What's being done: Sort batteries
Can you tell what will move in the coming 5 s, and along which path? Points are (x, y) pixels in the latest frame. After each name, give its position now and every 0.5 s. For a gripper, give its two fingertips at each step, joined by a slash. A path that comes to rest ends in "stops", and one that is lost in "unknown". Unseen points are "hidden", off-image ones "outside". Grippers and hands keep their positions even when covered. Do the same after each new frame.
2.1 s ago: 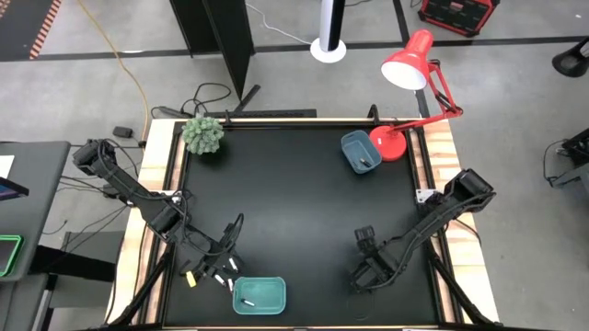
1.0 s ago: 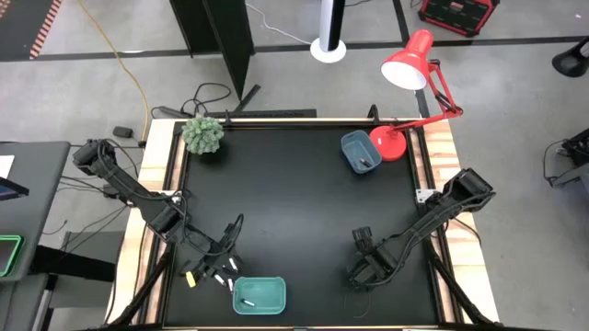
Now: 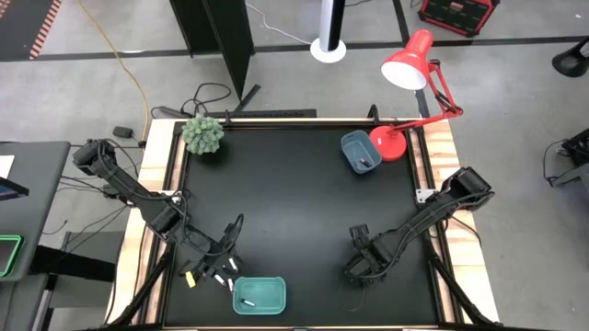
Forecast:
right gripper: (352, 278)/(360, 286) (353, 277)/(359, 284) (354, 277)/(358, 283) (354, 277)/(357, 282) (351, 275)/(355, 280) (349, 261)/(352, 265) (347, 223)/(348, 227) (344, 185)/(343, 189) (350, 163)/(349, 167) (352, 160)/(352, 165) (352, 157)/(351, 166)

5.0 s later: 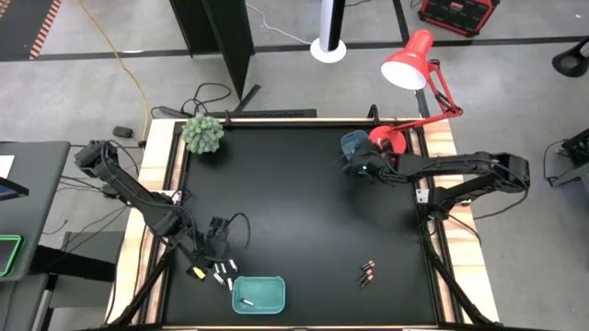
white and black battery: (233, 264) hidden hidden hidden hidden hidden (239, 269) (246, 290) (250, 297) stops
left gripper: (222, 270)/(235, 262) (224, 270)/(236, 263) (226, 270)/(237, 264) (228, 269)/(236, 264) (230, 267)/(235, 264) (232, 266)/(237, 262) (236, 271)/(241, 267) (242, 291)/(248, 285) (239, 292)/(248, 283) (228, 282)/(239, 274) (217, 271)/(229, 265)
right gripper: (352, 157)/(351, 166) (348, 157)/(345, 167) (343, 157)/(340, 167) (343, 160)/(339, 170) (342, 163)/(337, 173) (341, 164)/(336, 174) (341, 165)/(334, 175) (341, 169)/(335, 179) (342, 186)/(339, 197) (351, 230)/(352, 241) (360, 274)/(366, 284)

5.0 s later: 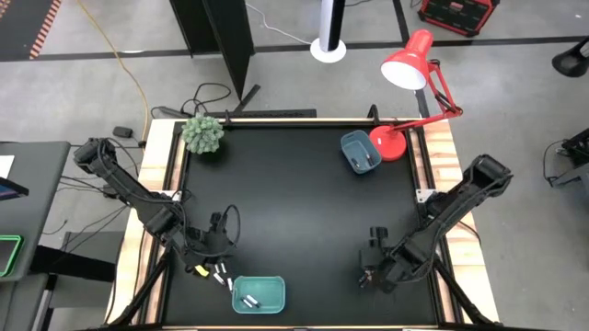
right gripper: (360, 274)/(366, 284) (361, 275)/(367, 285) (362, 275)/(368, 284) (363, 276)/(368, 283) (365, 281)/(369, 285) (372, 295)/(376, 300) (376, 305)/(379, 309) (374, 306)/(378, 310) (372, 307)/(376, 311) (360, 264)/(363, 268) (353, 186)/(354, 191)

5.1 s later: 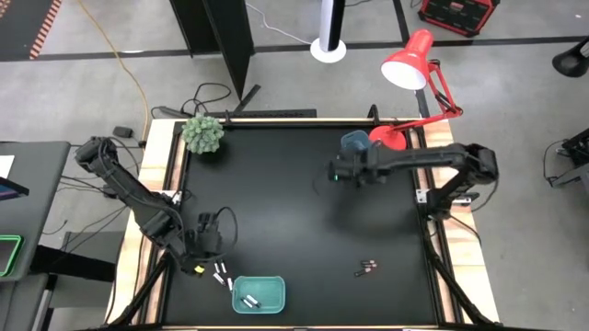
white and black battery: (219, 279) (219, 279) (219, 279) hidden hidden hidden hidden (205, 302) (227, 292) (241, 288) (251, 289)
left gripper: (208, 271)/(220, 266) (210, 276)/(221, 270) (211, 281)/(222, 274) (213, 282)/(223, 276) (216, 282)/(221, 277) (216, 281)/(221, 277) (211, 292)/(216, 287) (203, 304)/(209, 300) (226, 294)/(231, 290) (228, 287)/(235, 282) (218, 281)/(227, 275)
right gripper: (352, 169)/(352, 174) (354, 162)/(354, 167) (356, 156)/(356, 160) (358, 154)/(358, 159) (358, 152)/(358, 161) (357, 152)/(357, 162) (352, 157)/(355, 166) (346, 164)/(352, 170) stops

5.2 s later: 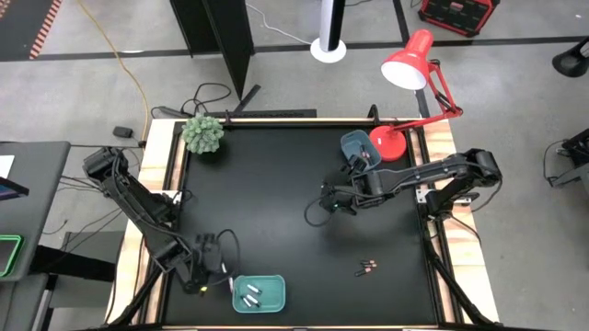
white and black battery: (224, 268) hidden hidden (239, 261) (247, 257) (255, 253) (263, 248) hidden hidden hidden (258, 288)
white and black battery: hidden hidden hidden hidden (226, 282) (249, 273) (275, 261) (296, 254) (316, 250) (335, 245) (349, 240)
left gripper: (214, 279)/(224, 272) (212, 271)/(222, 267) (214, 269)/(221, 266) (216, 276)/(222, 273) (225, 286)/(231, 282) (246, 278)/(252, 272) (252, 263)/(261, 256) (254, 254)/(264, 248) (261, 249)/(269, 244) (268, 245)/(273, 241) (259, 277)/(264, 272)

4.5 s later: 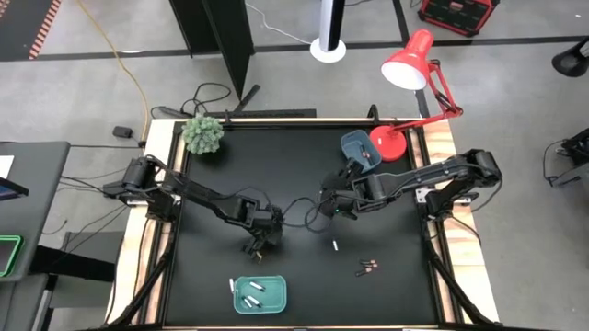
white and black battery: (335, 245) (349, 240) (363, 236) hidden hidden hidden hidden hidden hidden hidden (267, 303)
left gripper: (268, 245)/(273, 241) (259, 277)/(264, 272) (256, 288)/(261, 282) (242, 288)/(250, 279) (231, 290)/(239, 280) (231, 290)/(239, 280) (227, 288)/(237, 280) (226, 288)/(235, 282) stops
right gripper: (340, 171)/(346, 177) (339, 172)/(345, 178) (330, 199)/(334, 209) (358, 230)/(367, 235) (366, 234)/(375, 238) (367, 234)/(373, 237) (355, 241)/(360, 245) (318, 264)/(321, 268) (280, 287)/(283, 291) (269, 293)/(273, 300) (267, 293)/(271, 303)

